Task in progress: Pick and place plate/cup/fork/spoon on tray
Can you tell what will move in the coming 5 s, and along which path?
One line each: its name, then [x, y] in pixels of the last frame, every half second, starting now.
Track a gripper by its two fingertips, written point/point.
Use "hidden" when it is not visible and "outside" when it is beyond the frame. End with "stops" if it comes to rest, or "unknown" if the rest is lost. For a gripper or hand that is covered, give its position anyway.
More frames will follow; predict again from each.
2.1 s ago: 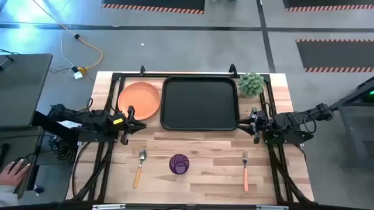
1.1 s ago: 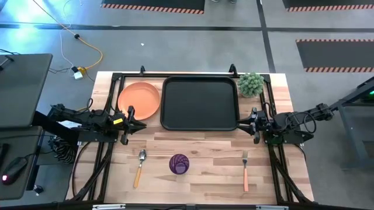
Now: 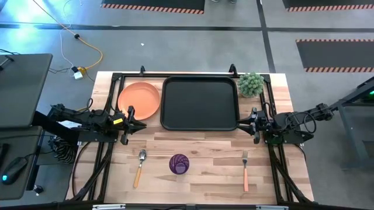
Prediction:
robot's left gripper: [147, 126]/[146, 127] [147, 126]/[146, 127] [147, 126]/[146, 127] [147, 125]/[146, 126] [147, 125]/[146, 126] [147, 122]/[147, 123] [147, 118]/[147, 119] stops
robot's right gripper: [236, 127]/[236, 122] [236, 127]/[236, 122] [236, 127]/[236, 122] [236, 126]/[236, 122] [240, 121]/[239, 117] [250, 114]/[248, 111] [239, 130]/[240, 129] [240, 148]/[244, 147] [244, 162]/[249, 161] [244, 168]/[248, 168] [243, 170]/[248, 170]

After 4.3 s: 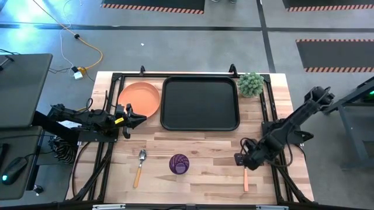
fork with peach handle: [245, 171] [245, 171] [245, 171] [245, 171] [246, 171] hidden hidden [228, 146] [227, 126] [227, 116] [227, 110]
robot's right gripper: [245, 167]/[250, 167] [243, 170]/[248, 170] [243, 171]/[248, 170] [244, 170]/[248, 169] [244, 171]/[247, 170] [245, 171]/[246, 171] [239, 167]/[240, 167] [228, 149]/[228, 149] [225, 124]/[225, 124] [228, 102]/[228, 102] [228, 103]/[228, 103]

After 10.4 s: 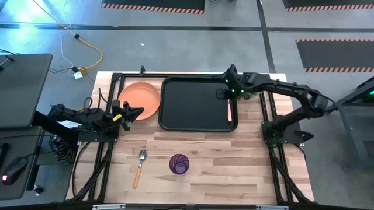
robot's left gripper: [144, 109]/[144, 110] [141, 109]/[140, 109] [141, 111]/[140, 111] [148, 123]/[148, 123] [148, 116]/[148, 117] [149, 105]/[149, 106] [149, 106]/[149, 107] [147, 112]/[147, 113] [146, 110]/[146, 111] [146, 111]/[148, 114] [146, 111]/[149, 115]
robot's right gripper: [222, 99]/[226, 99] [217, 106]/[221, 106] [210, 113]/[214, 113] [210, 114]/[213, 113] [213, 111]/[216, 110] [213, 110]/[216, 109] [213, 106]/[217, 105] [214, 102]/[218, 102] stops

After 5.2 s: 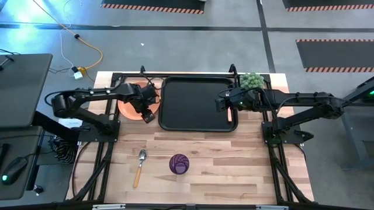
orange plate: [139, 101] [139, 101] [139, 101] [139, 100] [138, 100] [137, 99] [146, 88] [162, 80] [182, 81] [196, 89] [200, 97]
robot's left gripper: [146, 112]/[149, 116] [145, 115]/[148, 119] [147, 115]/[149, 119] [148, 116]/[148, 116] [147, 115]/[147, 115] [147, 111]/[147, 111] [150, 104]/[150, 104] [158, 93]/[158, 93] [174, 95]/[174, 95] [184, 106]/[184, 106] [186, 111]/[186, 111]
robot's right gripper: [215, 100]/[218, 99] [215, 100]/[218, 99] [215, 100]/[218, 99] [215, 100]/[218, 99] [215, 100]/[218, 99] [215, 100]/[218, 99] [215, 98]/[219, 97] [213, 93]/[216, 92] [217, 81]/[220, 82] stops

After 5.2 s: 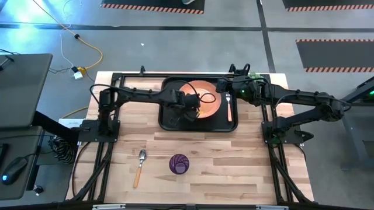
robot's left gripper: [187, 114]/[187, 114] [187, 116]/[187, 116] [187, 117]/[187, 118] [187, 117]/[187, 118] [187, 117]/[187, 118] [186, 111]/[186, 111] [176, 101]/[176, 102] [156, 105]/[156, 105] [149, 115]/[150, 116] stops
robot's right gripper: [217, 80]/[221, 80] [218, 80]/[222, 80] [218, 80]/[222, 80] [217, 81]/[221, 81] [217, 81]/[221, 81] [214, 82]/[217, 82] [205, 86]/[208, 85] [205, 83]/[206, 80] [207, 87]/[207, 82] [191, 98]/[192, 94] [184, 130]/[186, 126]

